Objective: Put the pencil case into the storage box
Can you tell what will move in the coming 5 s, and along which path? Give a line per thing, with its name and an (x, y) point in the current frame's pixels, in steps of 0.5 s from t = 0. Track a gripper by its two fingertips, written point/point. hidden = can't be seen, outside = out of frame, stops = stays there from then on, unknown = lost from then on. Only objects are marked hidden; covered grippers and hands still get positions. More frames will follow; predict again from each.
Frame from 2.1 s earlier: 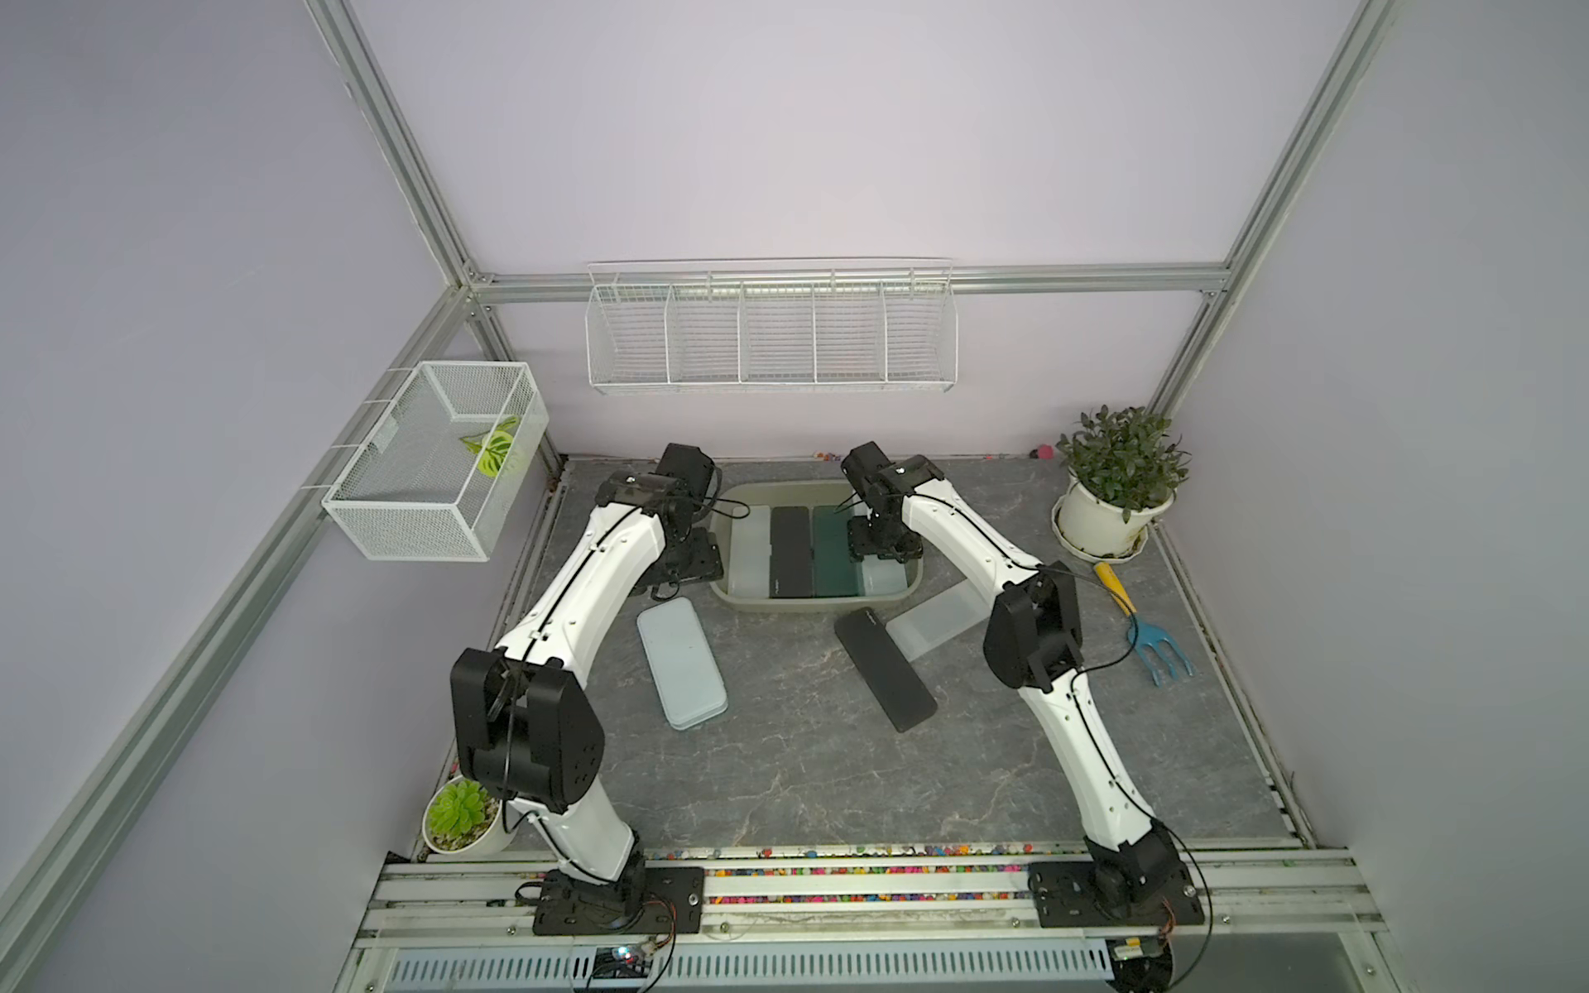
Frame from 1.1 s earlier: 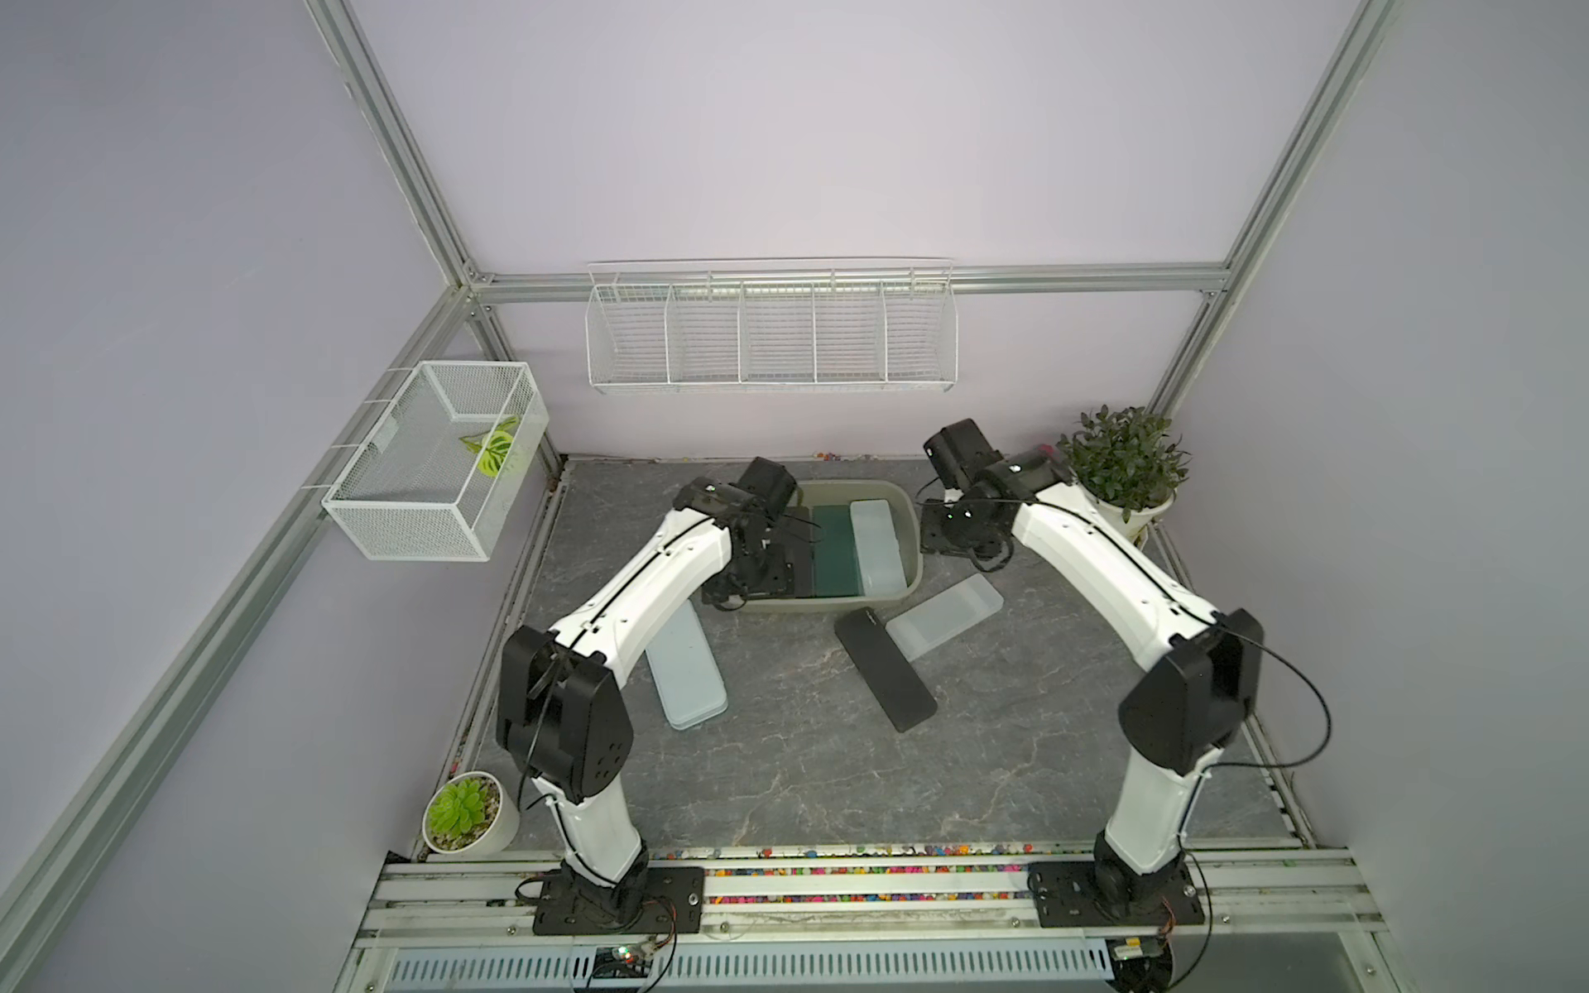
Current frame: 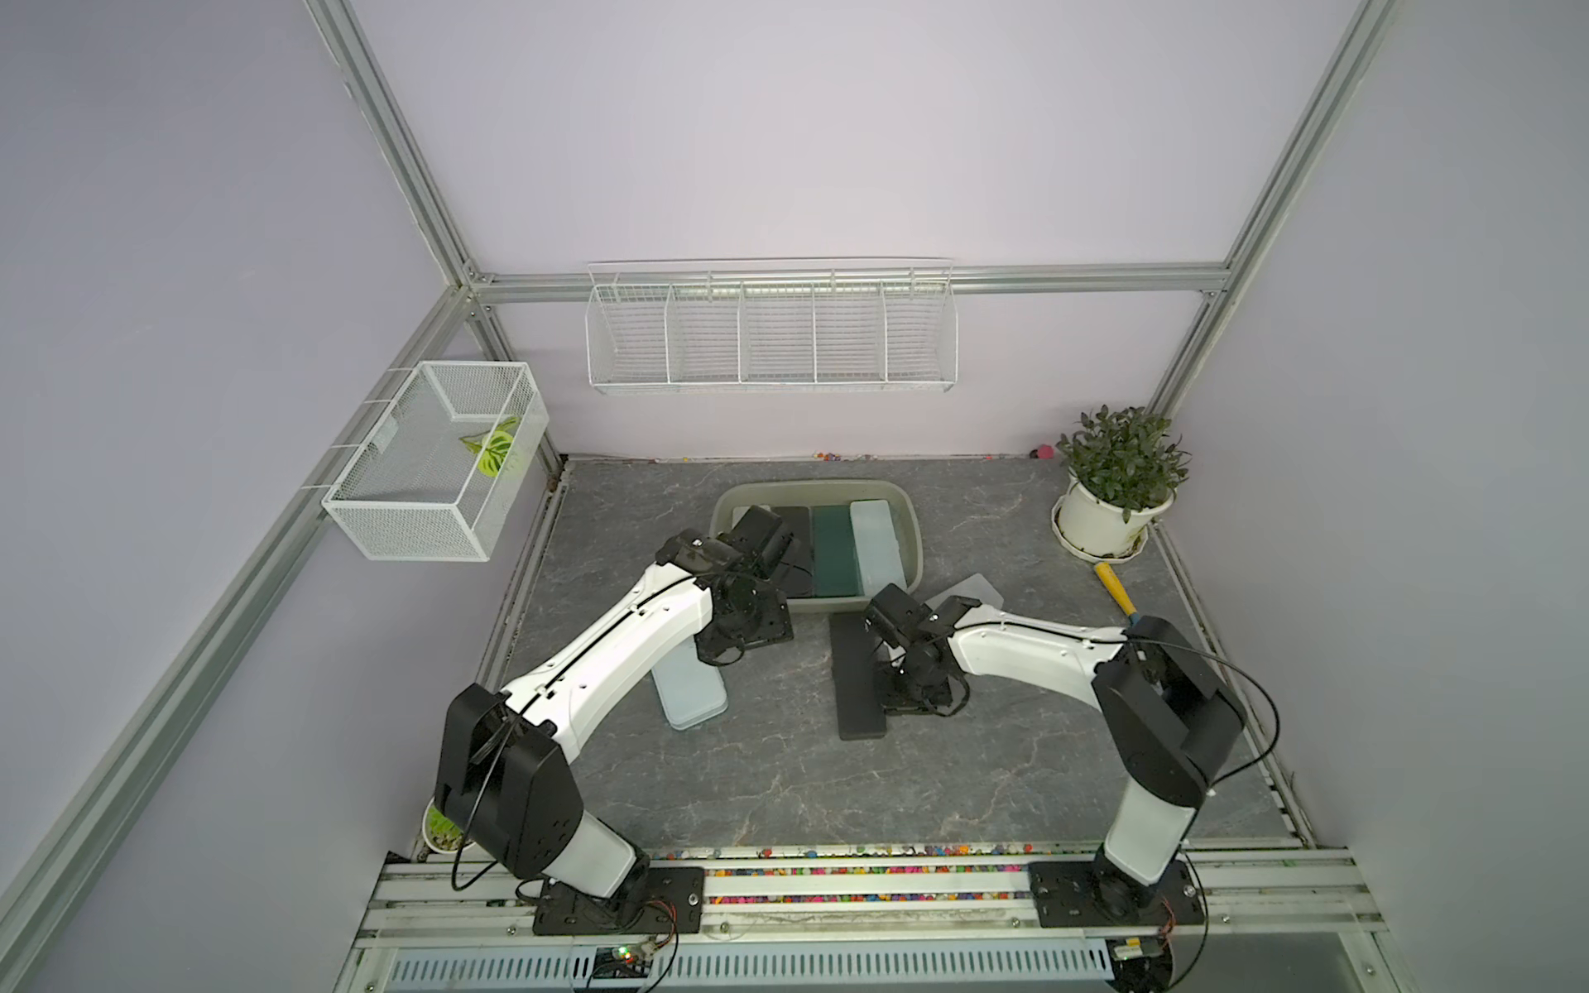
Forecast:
black pencil case: (857, 675) (857, 675) (857, 675) (855, 679) (846, 668) (832, 546) (819, 542) (828, 544) stops
robot's left gripper: (724, 647)/(777, 634) (785, 659)/(843, 658) (816, 688)/(879, 691) (836, 700)/(884, 701) (822, 714)/(869, 718) (804, 563)/(850, 559) (802, 537)/(843, 538) (819, 548)/(858, 548) (816, 558)/(855, 556) stops
robot's right gripper: (887, 710)/(902, 710) (942, 655)/(975, 659) (976, 660)/(1018, 668) (993, 665)/(1037, 673) (997, 664)/(1041, 673) (982, 651)/(1024, 659) (976, 636)/(1017, 645) (971, 634)/(1012, 643) (969, 631)/(1010, 641) (960, 623)/(1005, 637) (959, 602)/(1004, 625)

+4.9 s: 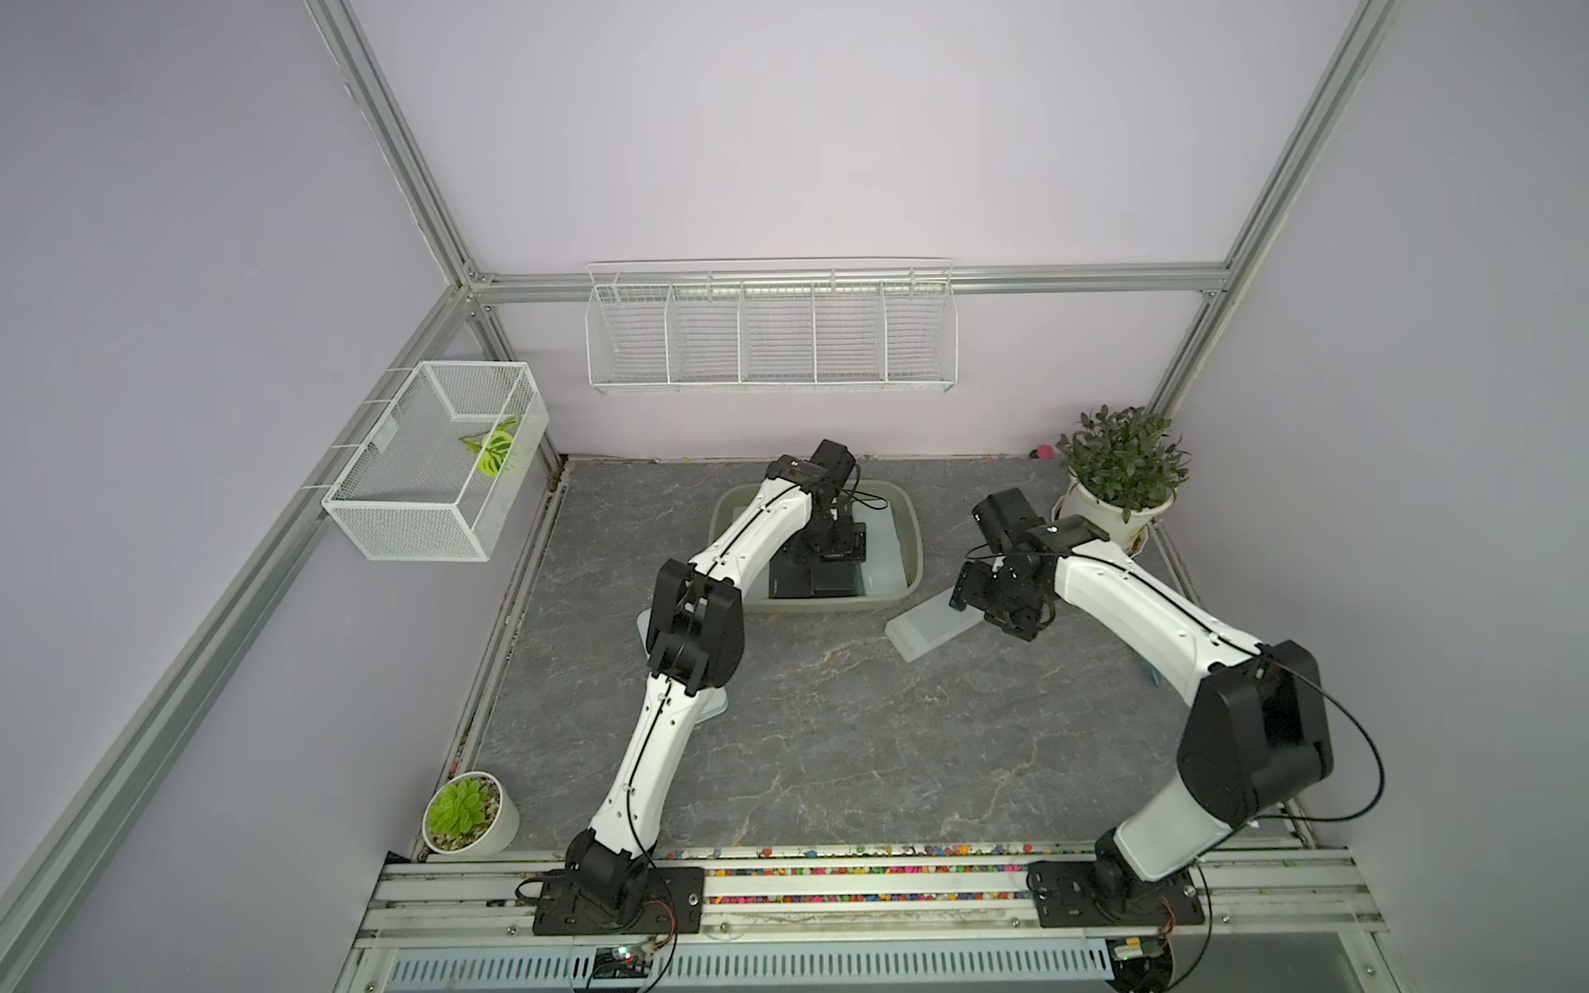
translucent frosted pencil case: (944, 616) (944, 616) (944, 616) (948, 628) (966, 616) (827, 519) (772, 514) (779, 536) (794, 549) stops
robot's left gripper: (811, 564)/(861, 561) (778, 515)/(841, 510) (739, 554)/(802, 549) (729, 551)/(793, 544) (699, 549)/(764, 538) (660, 570)/(726, 553) (627, 607)/(693, 584) (621, 609)/(687, 587) (625, 610)/(690, 589) (626, 611)/(691, 590) (638, 624)/(701, 600)
robot's right gripper: (957, 607)/(1003, 627) (950, 586)/(997, 619) (942, 593)/(988, 628) (945, 607)/(977, 632) (955, 583)/(997, 598) (805, 497)/(847, 500) (752, 495)/(790, 497) (760, 515)/(798, 517) (775, 529)/(813, 531) (761, 522)/(806, 525) (788, 488)/(836, 490)

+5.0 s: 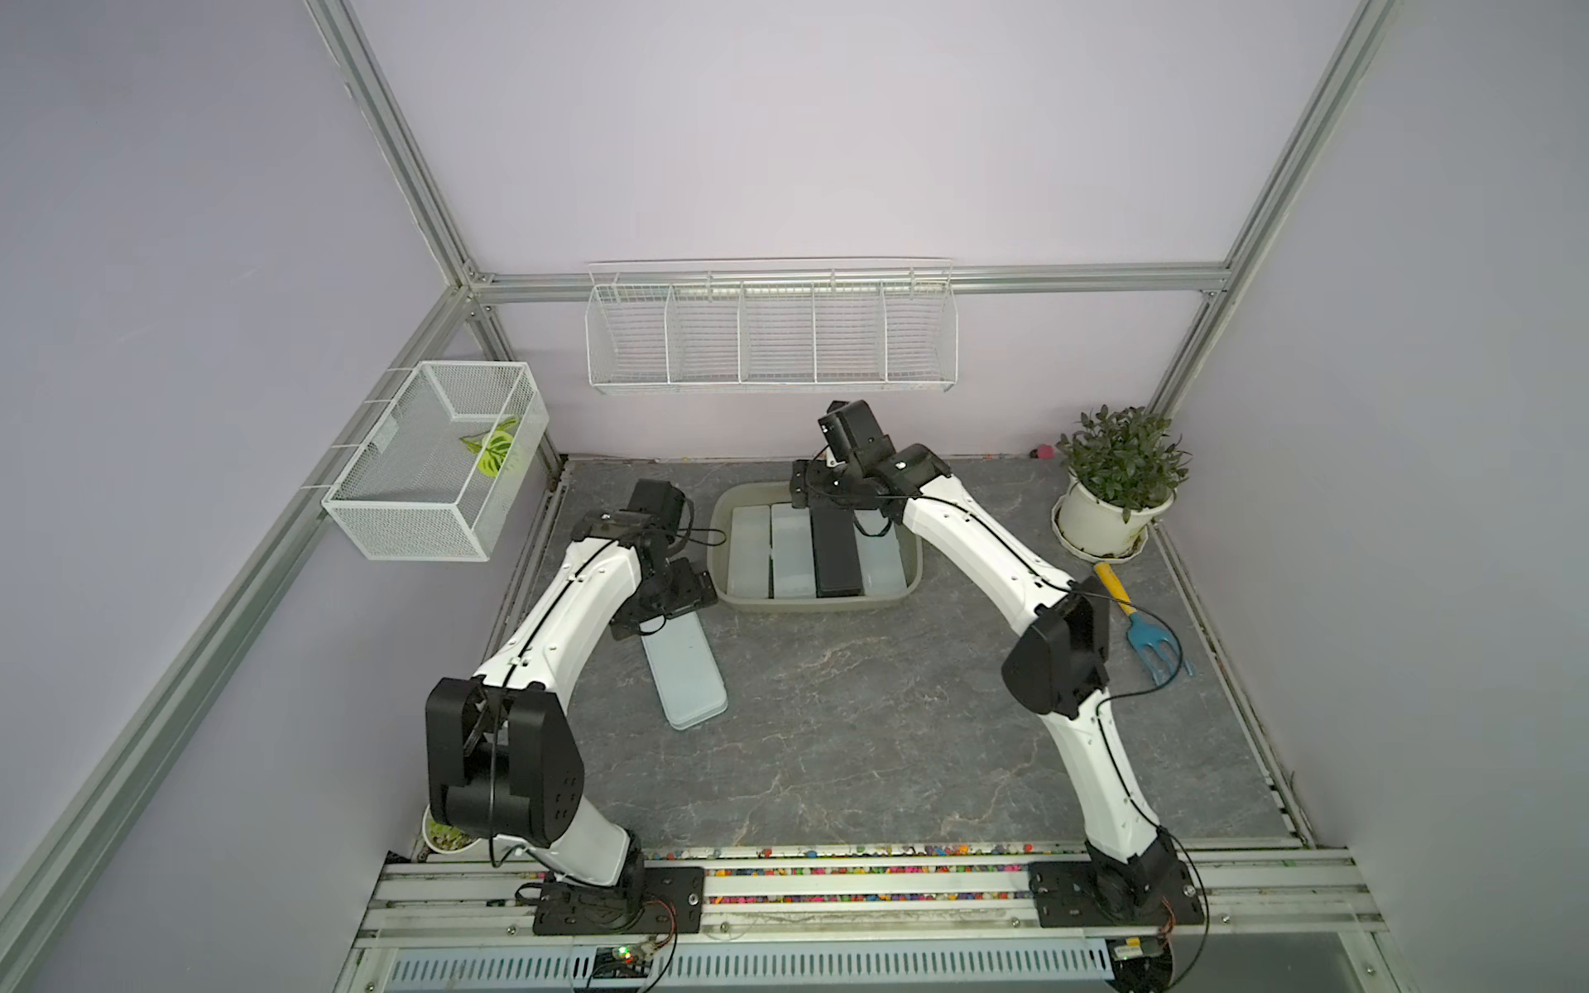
light blue rounded pencil case: (680, 663) (680, 663) (678, 665) (723, 675) (759, 686) (785, 693) (780, 695) (782, 703) (792, 684) (774, 624) (756, 563)
robot's left gripper: (639, 628)/(702, 604) (657, 667)/(715, 640) (650, 675)/(709, 651) (695, 682)/(757, 673) (750, 699)/(813, 687) (716, 722)/(771, 700) (749, 701)/(792, 675) (759, 712)/(792, 687) (725, 673)/(769, 640) (676, 656)/(727, 617) (648, 651)/(698, 607)
robot's right gripper: (791, 487)/(839, 489) (836, 558)/(889, 555) (853, 581)/(908, 576) (867, 604)/(922, 599) (862, 636)/(918, 634) (820, 676)/(862, 683) (785, 698)/(809, 708) (785, 710)/(796, 720) (809, 700)/(822, 706) (772, 546)/(786, 550) (749, 533)/(763, 540)

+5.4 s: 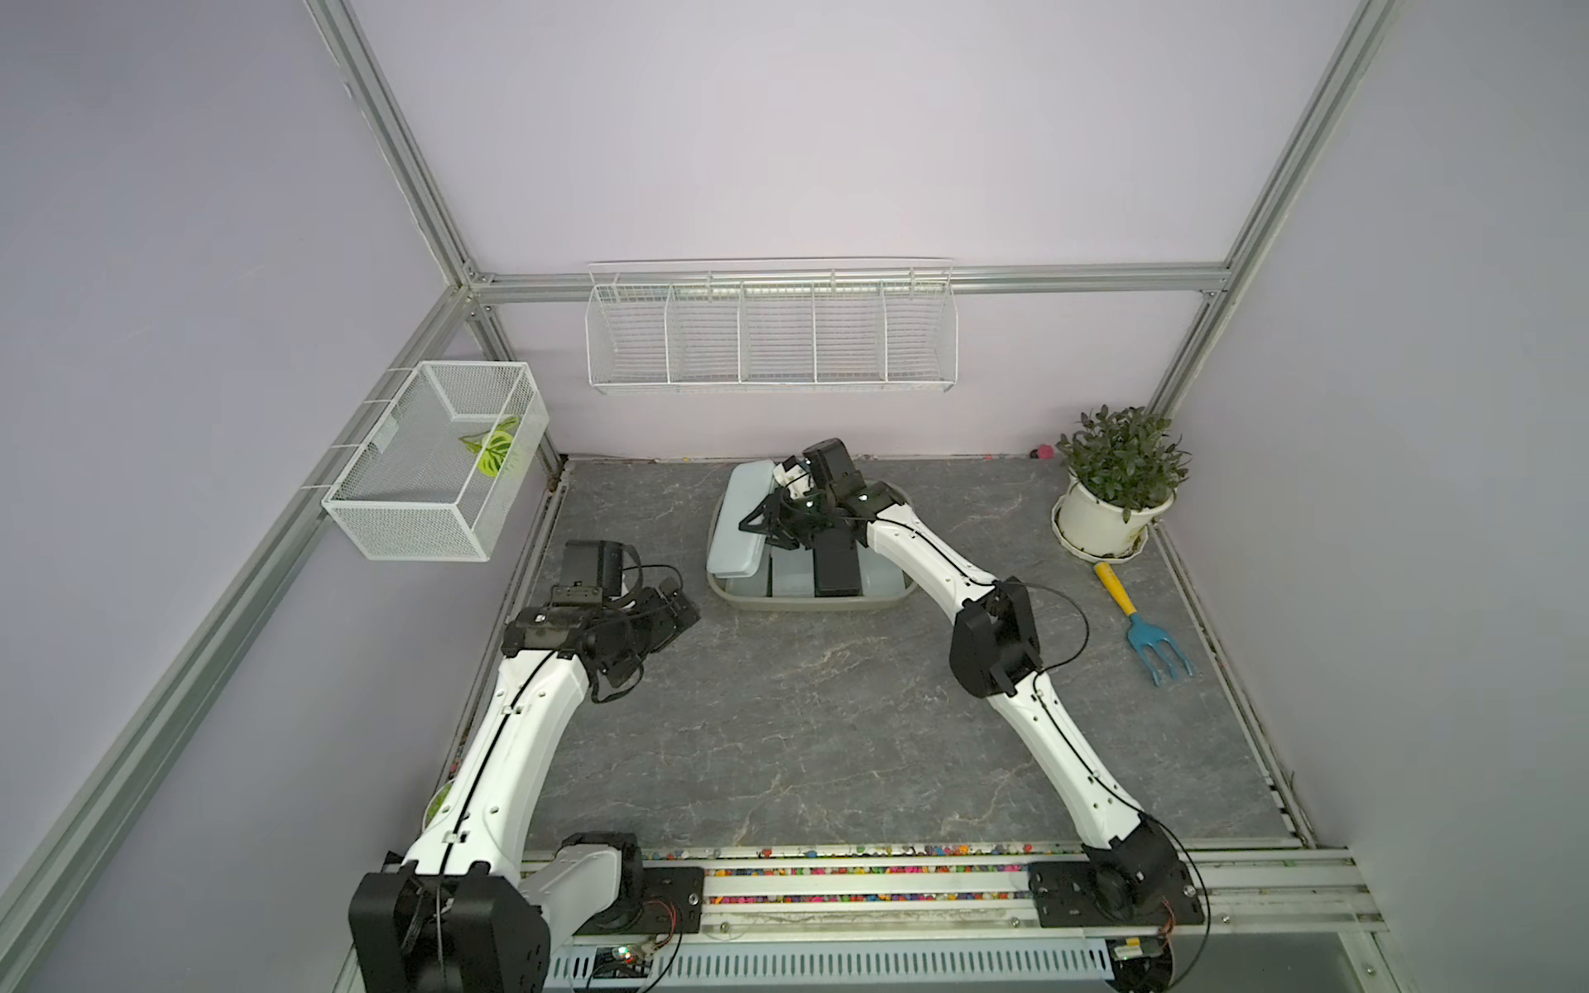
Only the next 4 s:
robot's left gripper: (644, 653)/(695, 609) (643, 655)/(693, 611) (645, 649)/(695, 606) (646, 646)/(695, 604) (639, 610)/(692, 578) (606, 583)/(670, 562) (567, 597)/(627, 568) (551, 617)/(608, 584) (584, 607)/(643, 587)
robot's right gripper: (740, 526)/(751, 534) (746, 536)/(761, 548) (755, 527)/(784, 544) (777, 517)/(787, 522) (848, 538)/(863, 537) (1001, 579)/(1047, 580) (1060, 608)/(1116, 620) (1042, 600)/(1101, 607) (1042, 589)/(1104, 598)

